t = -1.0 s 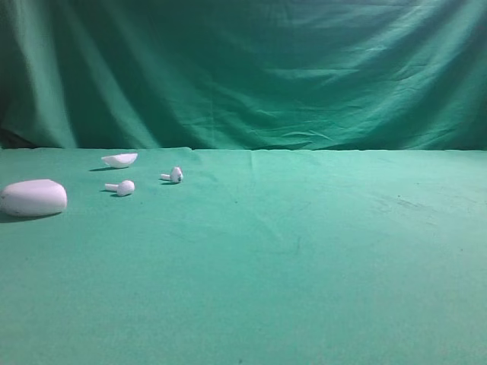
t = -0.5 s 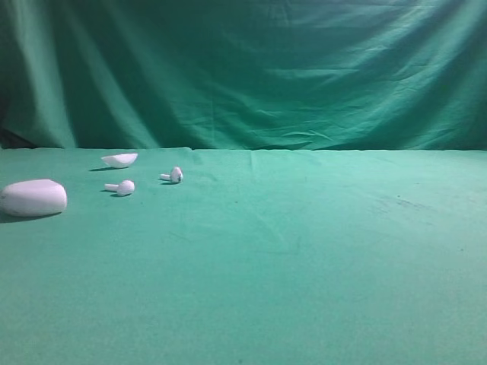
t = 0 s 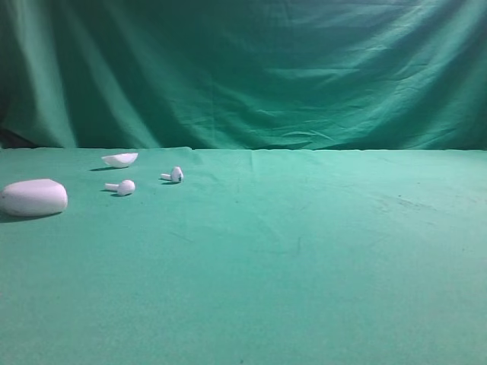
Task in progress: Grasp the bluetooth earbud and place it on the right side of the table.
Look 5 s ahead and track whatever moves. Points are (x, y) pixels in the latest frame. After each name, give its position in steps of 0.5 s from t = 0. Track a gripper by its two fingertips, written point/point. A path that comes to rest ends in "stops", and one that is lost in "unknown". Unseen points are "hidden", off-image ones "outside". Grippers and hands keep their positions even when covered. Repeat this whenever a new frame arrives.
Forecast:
white bluetooth earbud: (174, 175) (174, 175) (174, 175) (174, 175) (174, 175) (174, 175) (202, 96) (226, 32) hidden hidden (481, 195)
black robot gripper: outside outside (372, 29)/(382, 32) (279, 80)/(291, 81) (201, 137)/(222, 135) (165, 178)/(201, 174) (192, 102)/(219, 99) (218, 36)/(235, 33) outside (482, 205)/(485, 202) (464, 191)/(485, 188)

